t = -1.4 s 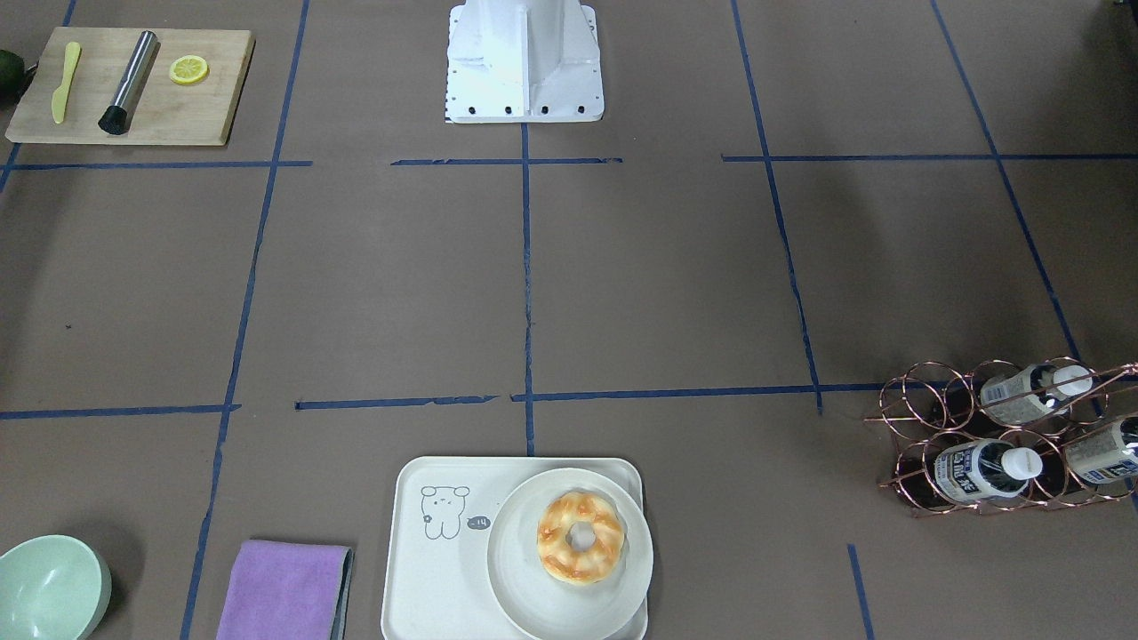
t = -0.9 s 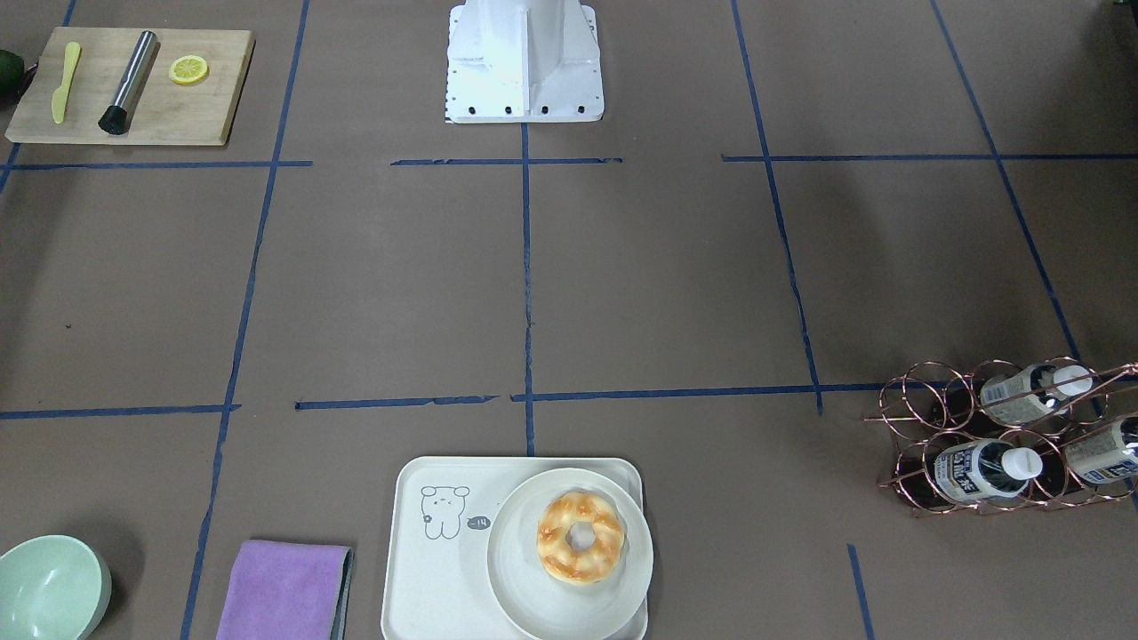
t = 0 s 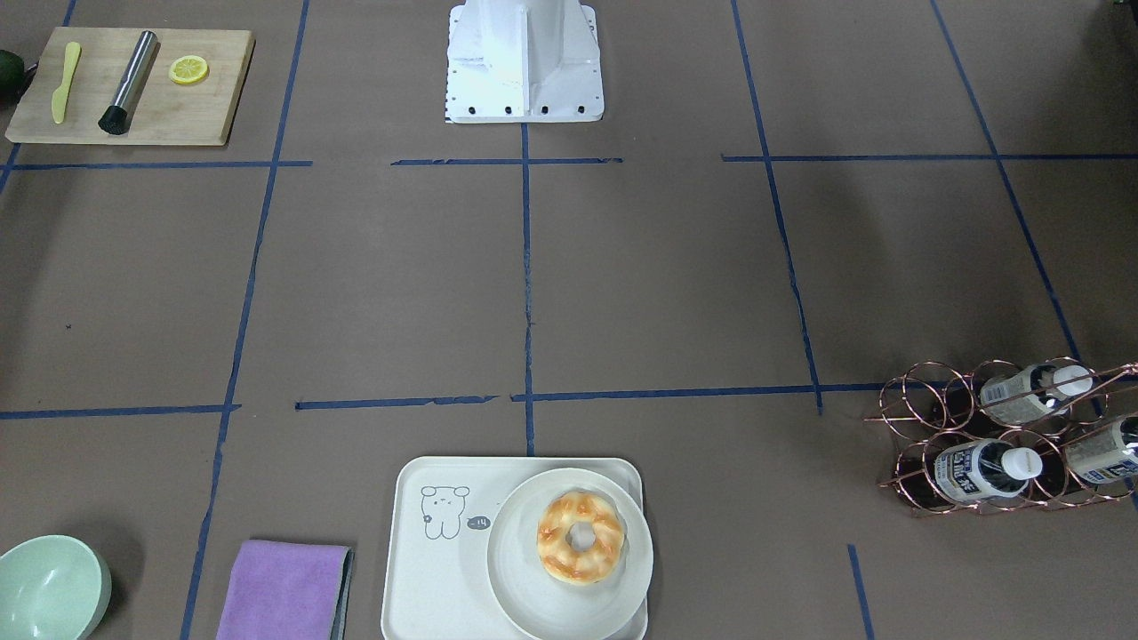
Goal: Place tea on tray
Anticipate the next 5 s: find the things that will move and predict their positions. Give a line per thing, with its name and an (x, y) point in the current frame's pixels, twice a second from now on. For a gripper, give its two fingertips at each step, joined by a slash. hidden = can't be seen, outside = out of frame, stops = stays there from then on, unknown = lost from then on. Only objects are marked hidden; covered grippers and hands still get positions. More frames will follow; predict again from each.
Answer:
robot's left gripper: outside outside outside outside outside/(1106, 200) (1100, 253)/(1021, 244) (1117, 296)/(1039, 294) (1111, 335)/(1038, 336) (1085, 354)/(1021, 354) (1076, 369)/(1017, 369) (1077, 372)/(1018, 371)

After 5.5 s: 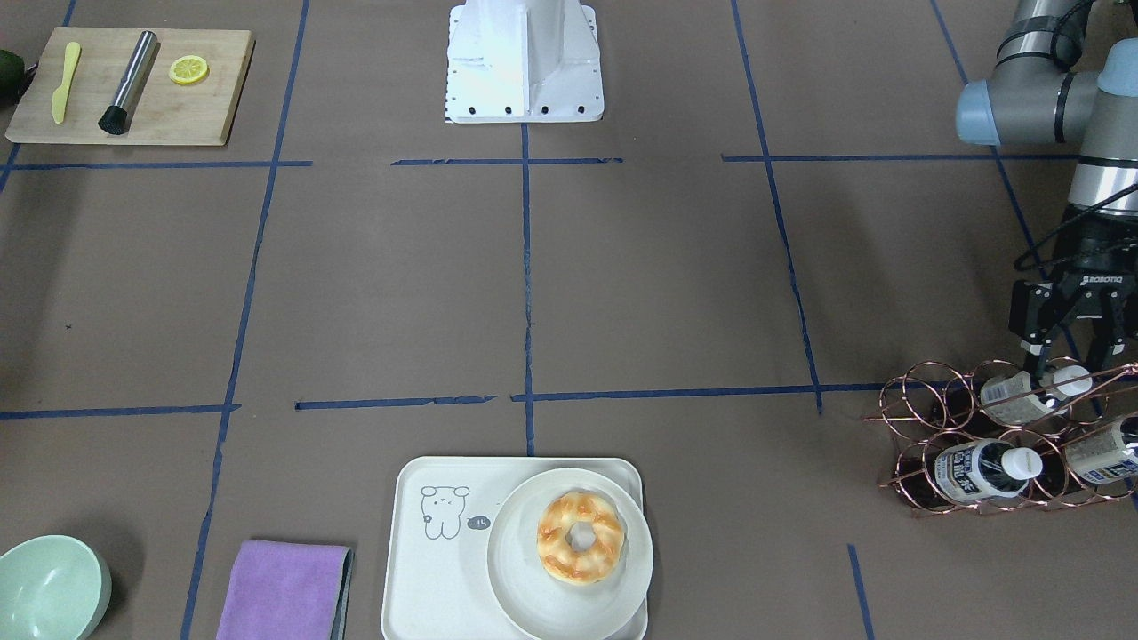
dark tea bottle with white cap: (1010, 396) (1010, 396) (1010, 396) (1011, 396) (1014, 396) (1024, 391) (1037, 383) (1051, 379) (1055, 367) (1037, 330) (1012, 295)
robot's left gripper: (1087, 374)/(1029, 374) (1089, 381)/(1032, 382) (1090, 384)/(1034, 384) (1092, 385)/(1040, 386) (1080, 390)/(1052, 390) (1107, 388)/(1078, 389) (1117, 379)/(1087, 379) (1130, 365)/(1100, 365) outside/(1132, 357) outside (1113, 269)/(1079, 271)

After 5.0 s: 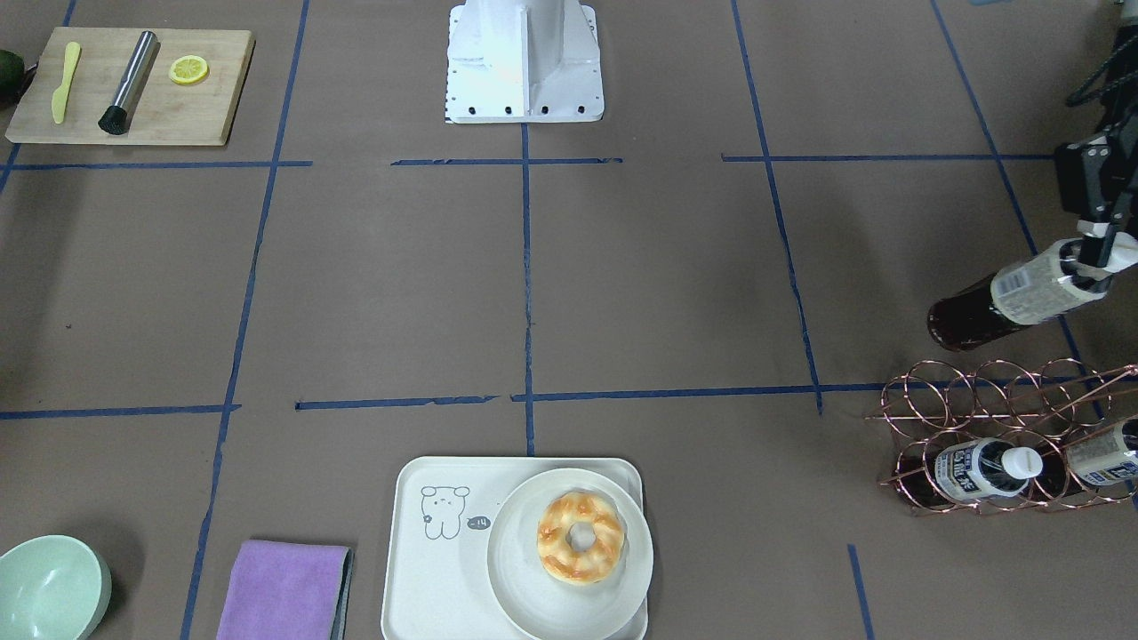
dark tea bottle with white cap: (1019, 295) (874, 284) (730, 272) (586, 261) (533, 272) (515, 272) (508, 268) stops
robot's left gripper: (1122, 268)/(1088, 270) (889, 260)/(855, 263) (715, 242)/(684, 242) (596, 238)/(568, 237) (542, 255)/(515, 252) (539, 257)/(511, 253) (561, 242)/(485, 232) (590, 233)/(510, 218) (733, 234)/(655, 218) (855, 200)/(781, 190) (950, 193)/(874, 187)
robot's right gripper: outside outside outside outside outside outside outside outside outside outside (187, 203)/(105, 218)

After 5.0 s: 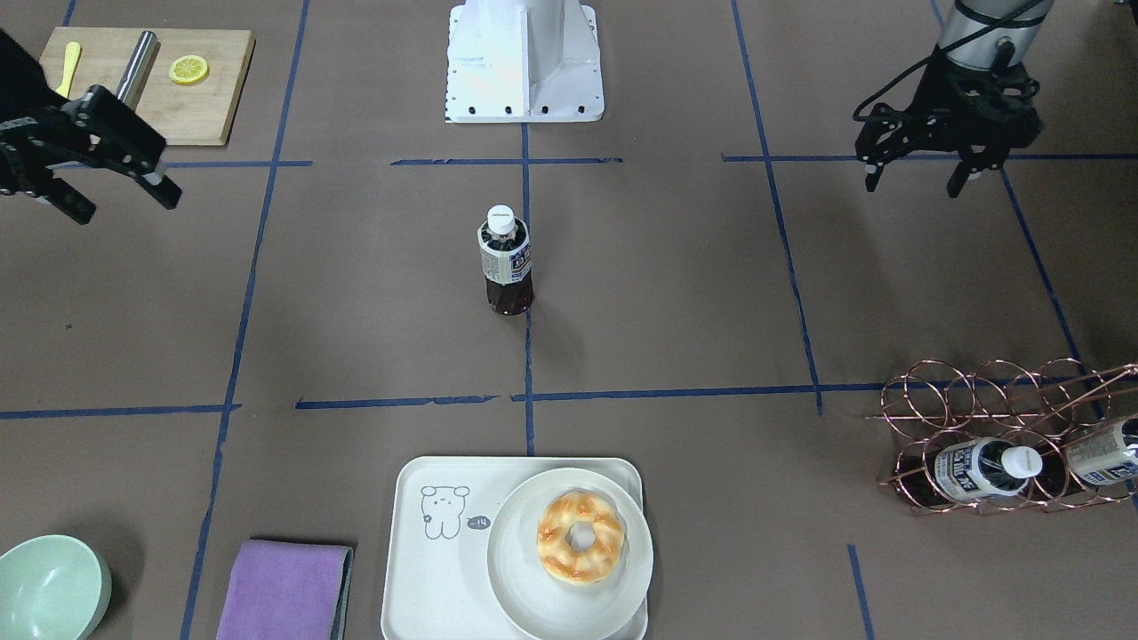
robot's left gripper: (945, 193)/(869, 187) (1032, 204)/(958, 197) (1085, 220)/(1011, 211) (1099, 218)/(1024, 209) stops
robot's right gripper: (178, 204)/(97, 219) (362, 188)/(278, 196) (499, 180)/(419, 182) (531, 189)/(454, 186) (530, 207)/(460, 204) (525, 217)/(467, 215) (519, 223)/(471, 221) (527, 223)/(481, 221) (528, 225)/(483, 223) (525, 225)/(482, 224) (513, 227)/(486, 226)

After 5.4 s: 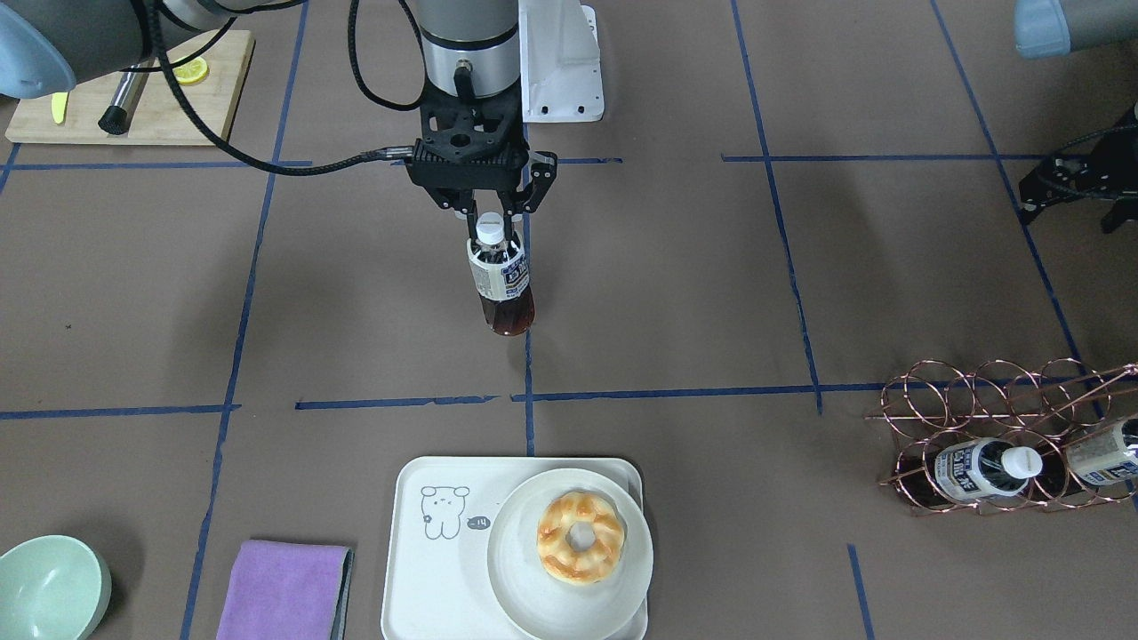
dark tea bottle with white cap: (501, 277) (468, 389) (442, 478) (434, 513) (431, 538) (440, 543) stops
robot's left gripper: (1100, 226)/(1025, 217) (1100, 226)/(1025, 218) (1102, 224)/(1027, 216) (1110, 222)/(1035, 214) (1113, 222)/(1037, 214) (1116, 223)/(1040, 215) (1116, 223)/(1040, 215) (1116, 224)/(1040, 216) (1121, 221)/(1045, 214) outside/(1111, 205) outside
robot's right gripper: (509, 237)/(479, 236) (482, 331)/(448, 330) (432, 455)/(395, 454) (417, 502)/(381, 501) (427, 516)/(392, 516) (431, 519)/(397, 519) (432, 519)/(389, 520) (457, 507)/(361, 514) (378, 406)/(279, 416) (221, 336)/(124, 353) (23, 307)/outside

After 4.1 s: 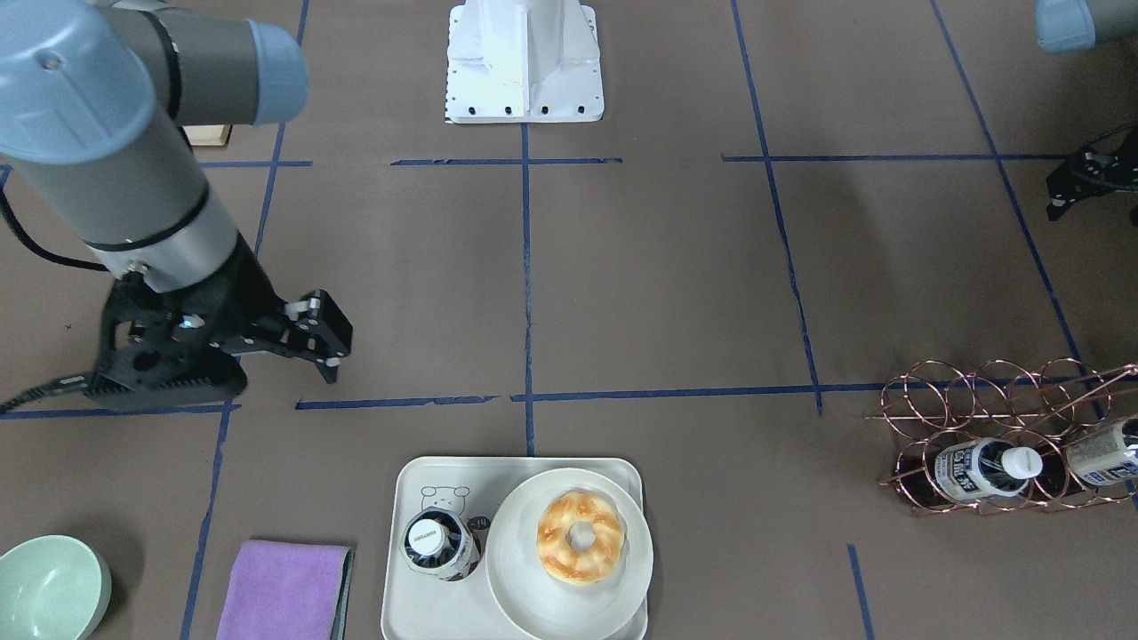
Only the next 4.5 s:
robot's left gripper: (1130, 218)/(1054, 213) outside/(1134, 204) outside stops
robot's right gripper: (335, 377)/(238, 389) (182, 329)/(87, 347) outside outside outside outside outside outside stops

